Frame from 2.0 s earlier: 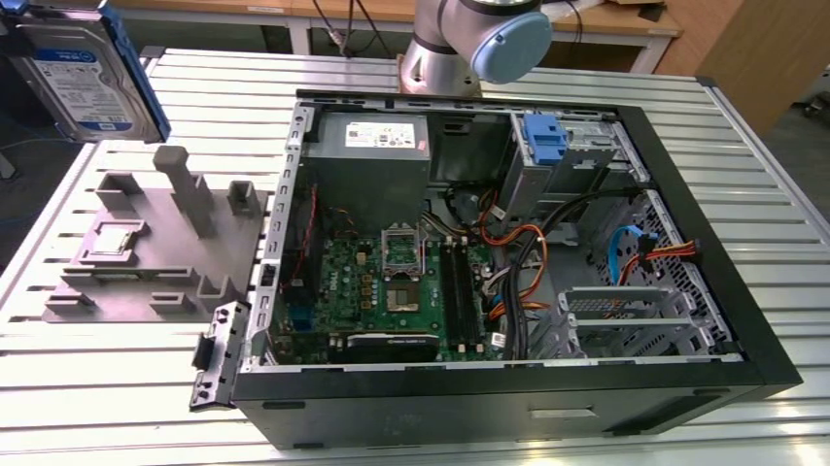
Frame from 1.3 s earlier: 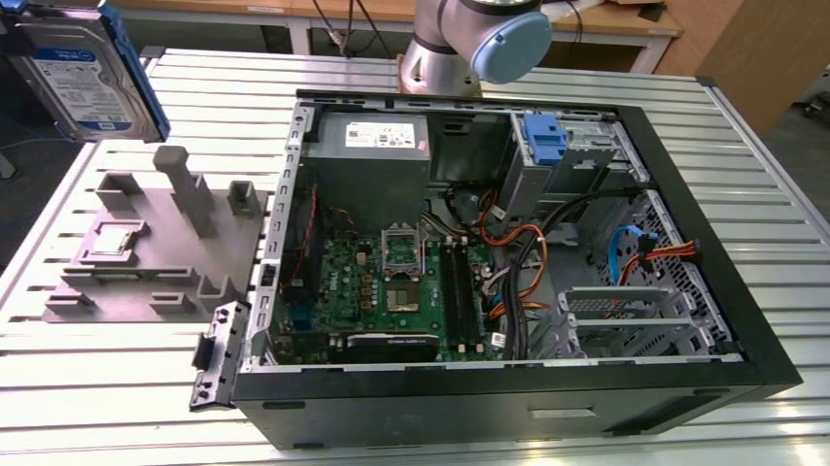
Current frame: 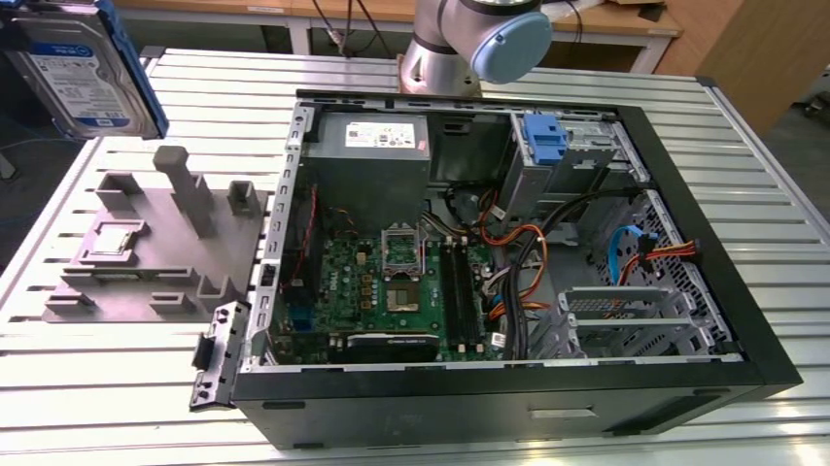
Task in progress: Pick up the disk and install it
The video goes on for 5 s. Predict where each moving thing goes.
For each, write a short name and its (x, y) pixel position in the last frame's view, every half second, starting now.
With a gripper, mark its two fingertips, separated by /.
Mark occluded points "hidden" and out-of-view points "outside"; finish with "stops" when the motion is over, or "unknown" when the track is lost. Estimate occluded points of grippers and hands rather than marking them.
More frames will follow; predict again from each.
gripper: (35, 39)/(21, 55) (33, 37)/(20, 53) (32, 36)/(19, 52) (31, 34)/(18, 50) (31, 33)/(16, 49) (30, 32)/(16, 48) (30, 31)/(16, 47) (29, 31)/(15, 46) (28, 30)/(14, 45) stops

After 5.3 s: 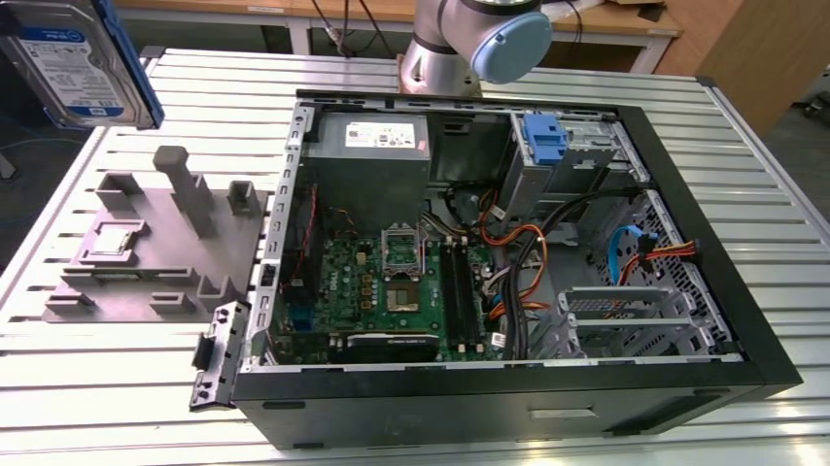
hard disk in blue caddy: (80, 54) (79, 53) (79, 53) (78, 52) (77, 50) (76, 47) (75, 45) (74, 43) stops
gripper: (25, 24)/(10, 40) (24, 23)/(10, 39) (23, 22)/(9, 38) (23, 21)/(8, 37) (22, 20)/(7, 35) (20, 16)/(5, 32) (18, 13)/(2, 28) (17, 12)/(2, 28) (16, 11)/(1, 27) stops

